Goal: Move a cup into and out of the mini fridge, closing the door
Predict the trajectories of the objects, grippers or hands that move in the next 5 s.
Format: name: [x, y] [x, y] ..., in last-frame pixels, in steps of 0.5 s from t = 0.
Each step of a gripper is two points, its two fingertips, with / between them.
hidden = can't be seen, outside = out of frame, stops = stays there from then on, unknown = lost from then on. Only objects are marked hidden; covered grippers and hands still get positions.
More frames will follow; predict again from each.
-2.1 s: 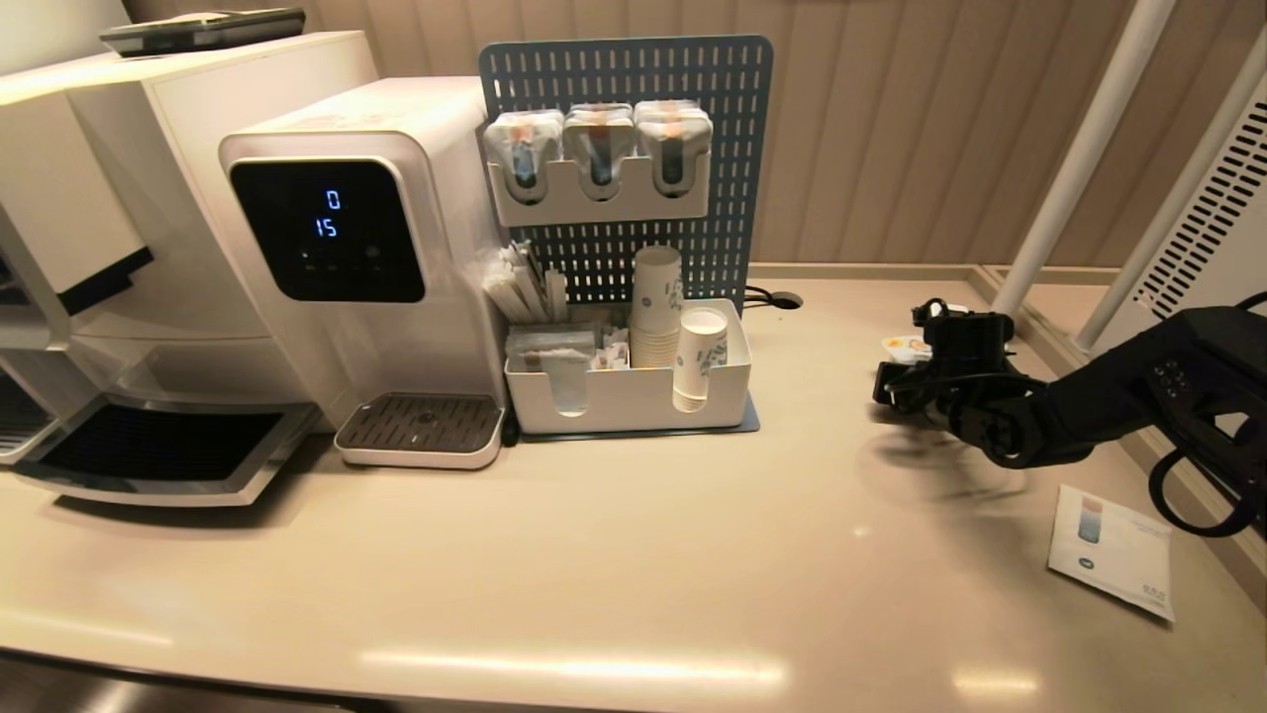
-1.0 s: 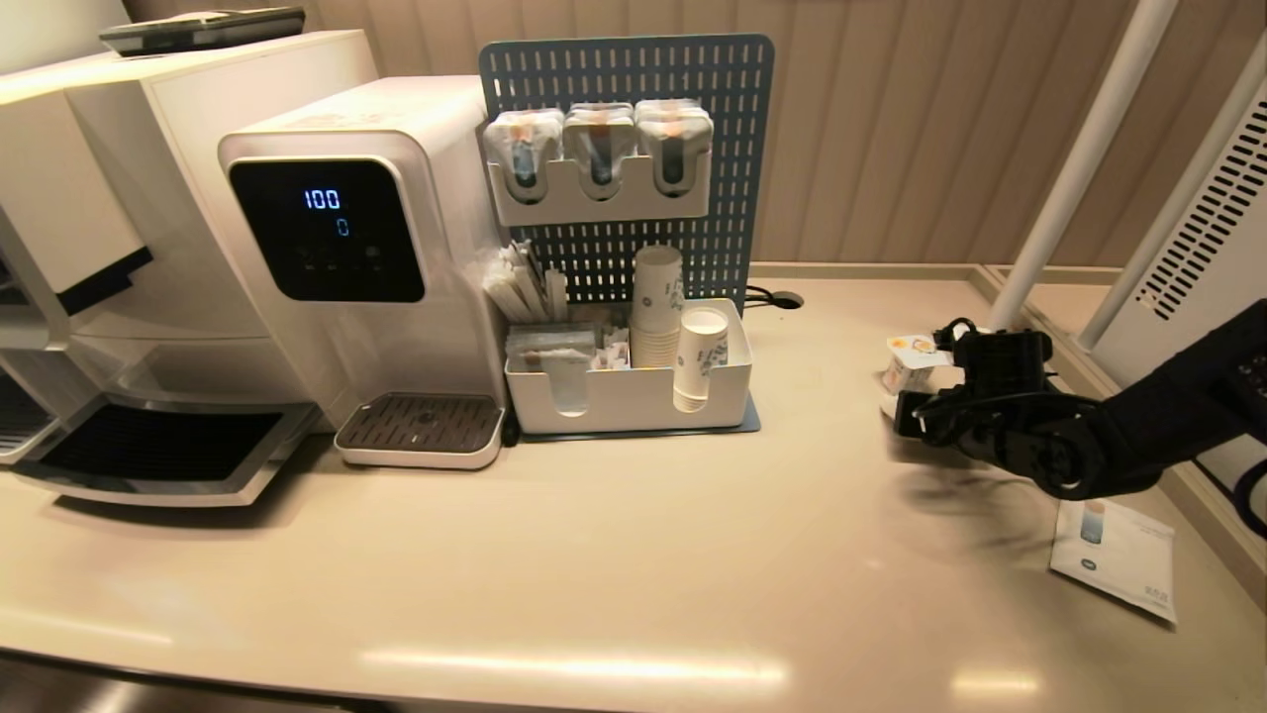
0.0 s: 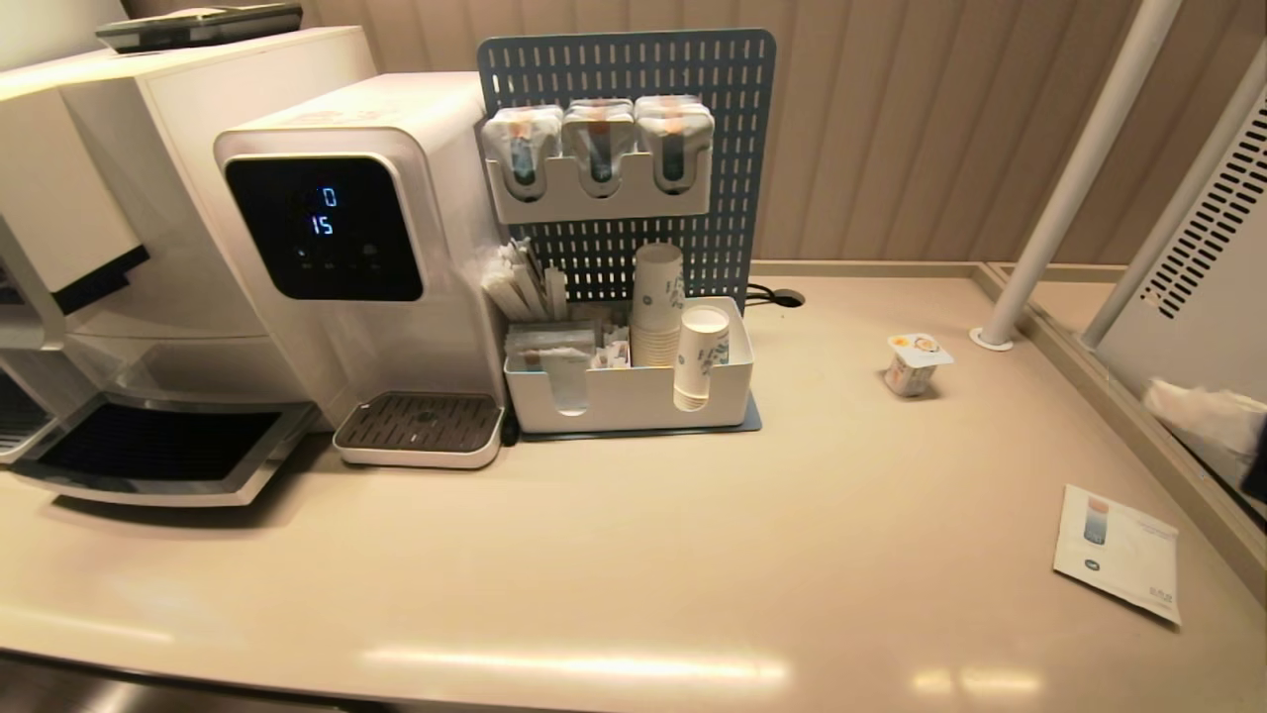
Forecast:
robot's right gripper: [1147, 398]/[1213, 404] outside stops

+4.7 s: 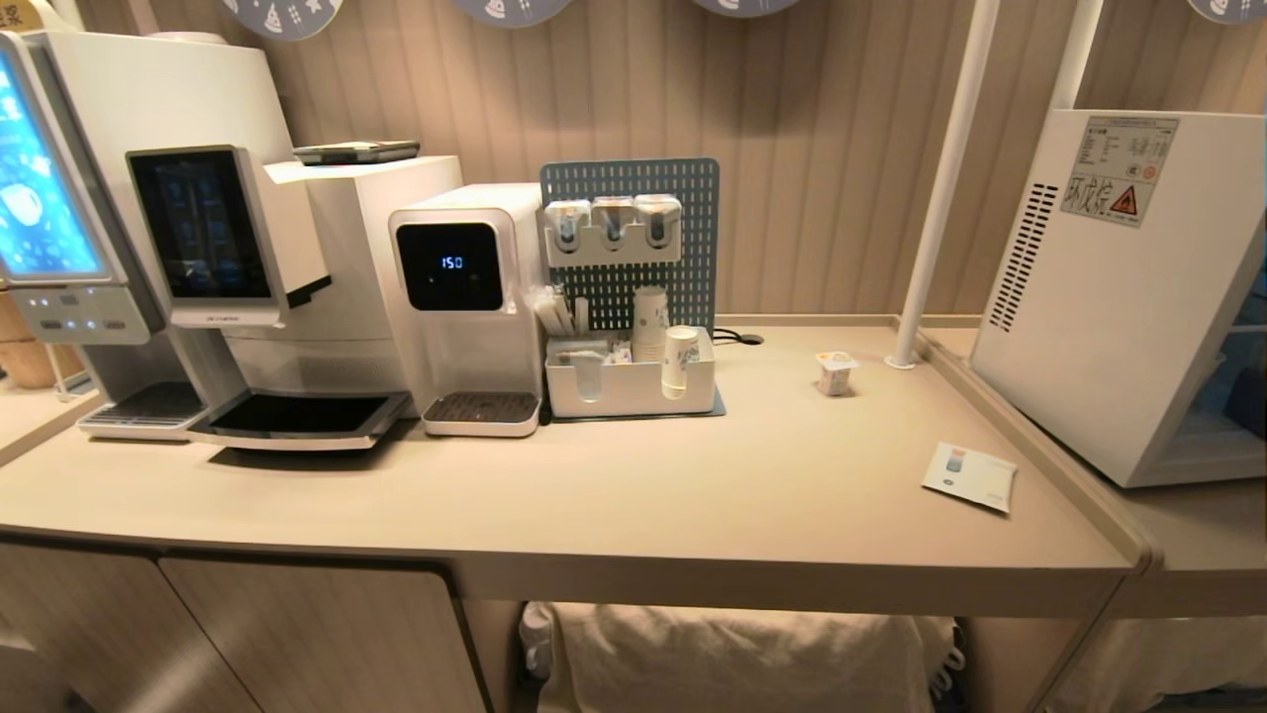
mini fridge glass door: hidden hidden hidden [1258, 465] [1244, 432] [1230, 400] [1214, 377] [1193, 369] [1160, 375] [1110, 380] [1049, 380]

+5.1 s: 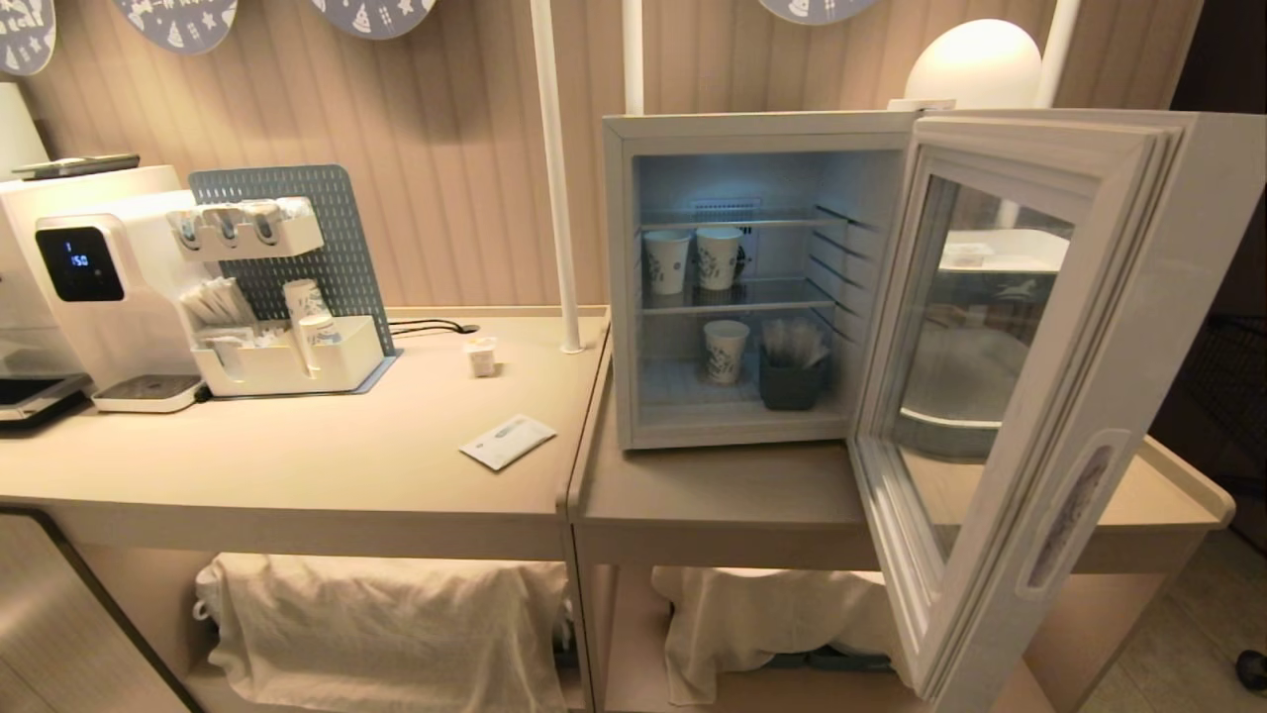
mini fridge glass door: [1041, 380] [923, 380] [851, 380] [850, 380] [851, 377] [808, 376] [720, 366] [663, 329] [650, 305] [651, 299] [651, 295]
robot's right gripper: outside outside outside outside [980, 396]/[980, 397] [846, 400]/[846, 401] [748, 302]/[749, 304] [669, 268]/[671, 269] [666, 311]/[668, 311] [694, 338]/[696, 337] [828, 213]/[831, 213]

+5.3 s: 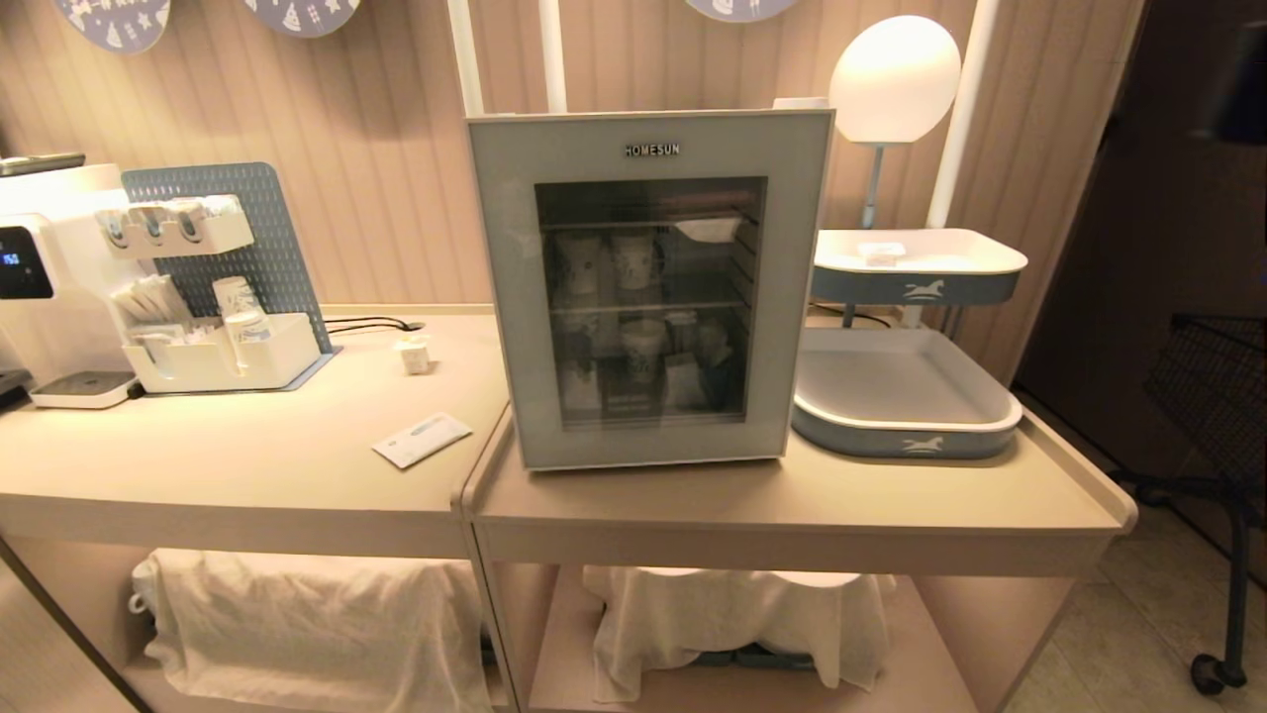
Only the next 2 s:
robot's right gripper: [1224, 94]/[1228, 95] outside stops

